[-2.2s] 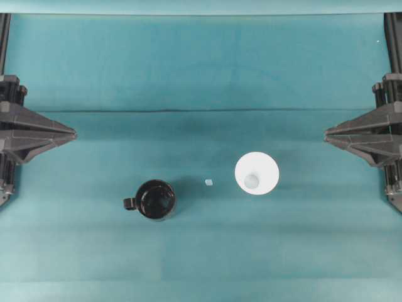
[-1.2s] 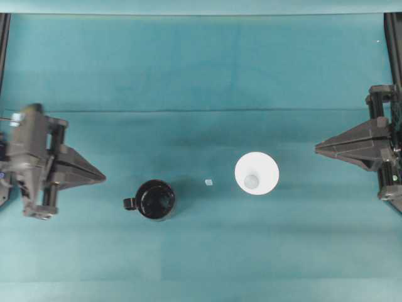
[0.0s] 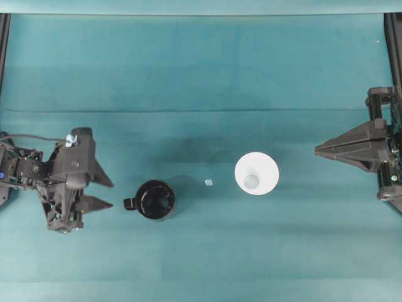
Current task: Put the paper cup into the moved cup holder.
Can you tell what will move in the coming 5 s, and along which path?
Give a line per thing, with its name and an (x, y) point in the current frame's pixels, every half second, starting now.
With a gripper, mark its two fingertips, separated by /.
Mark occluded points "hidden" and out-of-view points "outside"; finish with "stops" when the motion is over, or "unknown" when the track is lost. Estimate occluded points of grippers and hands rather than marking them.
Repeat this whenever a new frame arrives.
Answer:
black cup holder with handle: (155, 200) (155, 200) (155, 200) (155, 200) (156, 199) (158, 198) (168, 192) (189, 180) (203, 174) (206, 174) (207, 174)
robot's left gripper: (114, 184)/(112, 208) (125, 196)/(125, 234) (126, 198)/(127, 235) (133, 187)/(135, 224) (134, 185)/(137, 218) (136, 196)/(136, 206) (145, 195)/(145, 206) (174, 174)/(174, 185) (187, 172)/(187, 182) stops

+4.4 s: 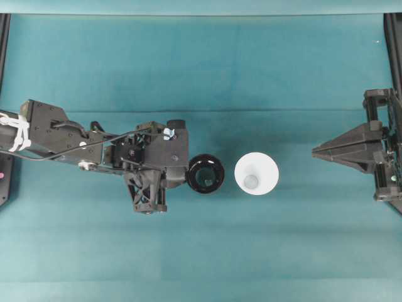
robot's left gripper: (187, 172)/(187, 182) (188, 173)/(188, 183) (188, 176)/(188, 186) (190, 163)/(190, 194) (188, 160)/(188, 196) (170, 170)/(167, 209) (164, 171)/(161, 210) stops
robot's right gripper: (316, 149)/(316, 149) (317, 150)/(317, 150) (317, 150)/(317, 150) (317, 150)/(317, 150) (316, 149)/(316, 149) (287, 163)/(292, 140) (265, 170)/(277, 133) (255, 176)/(267, 141) (254, 167)/(264, 141) (260, 160)/(260, 160) (267, 148)/(267, 148)

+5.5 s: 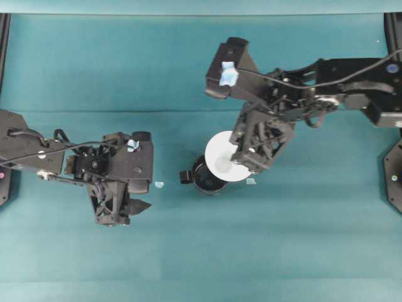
white paper cup: (229, 156) (209, 167) (209, 170) stops
robot's right gripper: (235, 137)/(235, 137) (216, 147)/(216, 147) (216, 151)/(216, 151) (219, 153)/(219, 153) (217, 158)/(219, 153) (210, 171)/(225, 139) (216, 167)/(230, 134) (233, 164)/(245, 129) (256, 165)/(266, 129) (270, 165)/(278, 128) (272, 169)/(278, 131)

